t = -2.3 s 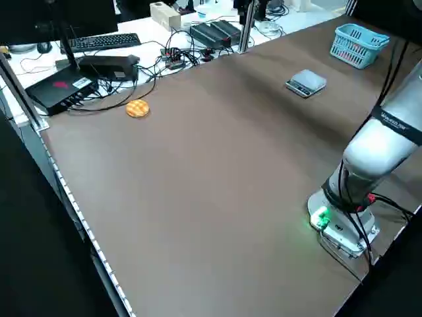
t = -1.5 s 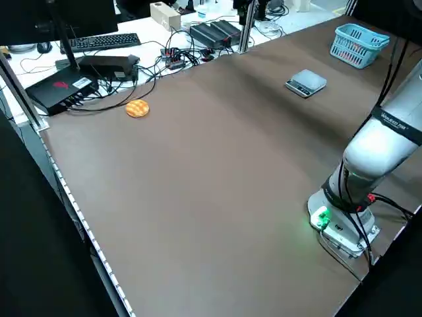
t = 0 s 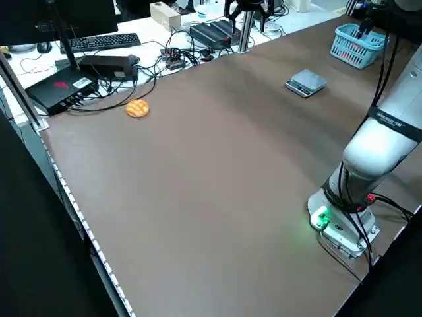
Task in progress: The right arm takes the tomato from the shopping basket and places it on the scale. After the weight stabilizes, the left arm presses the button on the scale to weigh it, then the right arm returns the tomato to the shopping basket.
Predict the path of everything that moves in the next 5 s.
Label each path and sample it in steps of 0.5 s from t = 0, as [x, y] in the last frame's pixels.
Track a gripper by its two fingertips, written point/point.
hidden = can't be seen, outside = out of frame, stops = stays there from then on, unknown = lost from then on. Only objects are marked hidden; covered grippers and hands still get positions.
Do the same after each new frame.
orange-red tomato: [355, 48] [355, 48] [355, 48] [355, 48] [355, 48] [358, 38] [360, 27] [355, 26] [335, 43] [318, 59] [316, 65]
left gripper: [234, 32]/[262, 31] [231, 32]/[261, 32] [231, 32]/[259, 33] [231, 32]/[256, 35] [231, 32]/[254, 36] [233, 35]/[254, 39] [234, 38]/[253, 42] [236, 40]/[253, 45] [236, 43]/[252, 48] stops
right gripper: [358, 38]/[367, 34] [354, 41]/[362, 42] [353, 43]/[362, 45] [353, 44]/[362, 47] [353, 45]/[362, 48] [356, 34]/[362, 38] [358, 22]/[363, 27] [352, 21]/[357, 26] [332, 38]/[337, 43] [315, 54]/[320, 57] [313, 60]/[318, 64]

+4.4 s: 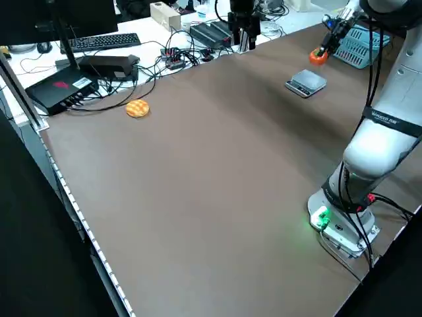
orange-red tomato: [318, 57] [316, 64] [315, 68] stops
left gripper: [237, 44]/[252, 50] [237, 45]/[252, 50] [238, 45]/[253, 50] [238, 45]/[253, 50] [238, 46]/[253, 50] [240, 45]/[255, 50] [245, 45]/[260, 49] [254, 44]/[270, 48] [274, 43]/[289, 46] [276, 42]/[291, 47] [281, 46]/[296, 51]
right gripper: [315, 53]/[320, 56] [313, 59]/[318, 63] [312, 63]/[317, 67] [311, 64]/[317, 68] [312, 64]/[319, 67] [315, 61]/[325, 63] [323, 42]/[331, 43] [328, 29]/[334, 30] outside outside outside

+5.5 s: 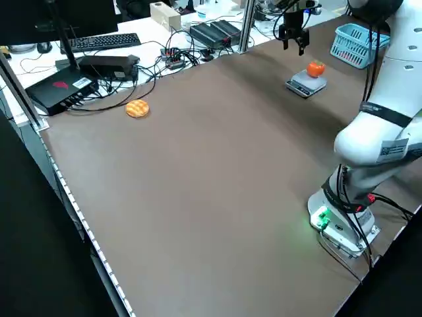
left gripper: [286, 50]/[301, 55] [291, 65]/[297, 68] [294, 74]/[298, 76] [297, 82]/[300, 83] [299, 86]/[301, 88] [299, 87]/[302, 89] [299, 89]/[302, 90] [300, 88]/[302, 89] [298, 81]/[301, 82] [293, 63]/[297, 65] [284, 46]/[293, 49]

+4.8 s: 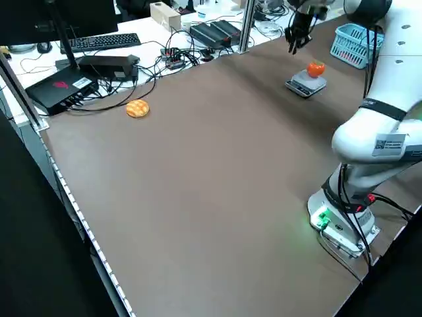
left gripper: [290, 52]/[294, 54] [275, 36]/[291, 41] [260, 31]/[282, 35] [245, 33]/[270, 33] [230, 34]/[258, 31] [234, 29]/[259, 25] [239, 23]/[260, 19] [242, 21]/[261, 15] [243, 28]/[261, 20] stops
right gripper: outside outside outside outside outside outside outside [331, 37]/[331, 48] [322, 52]/[322, 63] [319, 58]/[323, 65] [316, 63]/[323, 68]

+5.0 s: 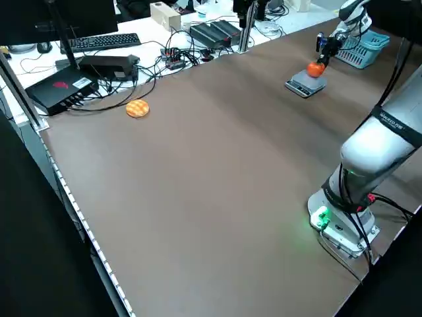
orange-red tomato: [316, 69] [315, 68] [325, 53] [340, 30] [351, 24] [359, 24] [359, 29] [359, 35] [358, 40] [357, 44] [355, 48]
right gripper: [316, 63]/[323, 68] [315, 63]/[322, 67] [324, 48]/[330, 52] [339, 25]/[343, 29] [349, 19]/[353, 24] [357, 20]/[361, 24] [357, 25]/[360, 30] [356, 30]/[360, 35] [355, 34]/[360, 38] stops

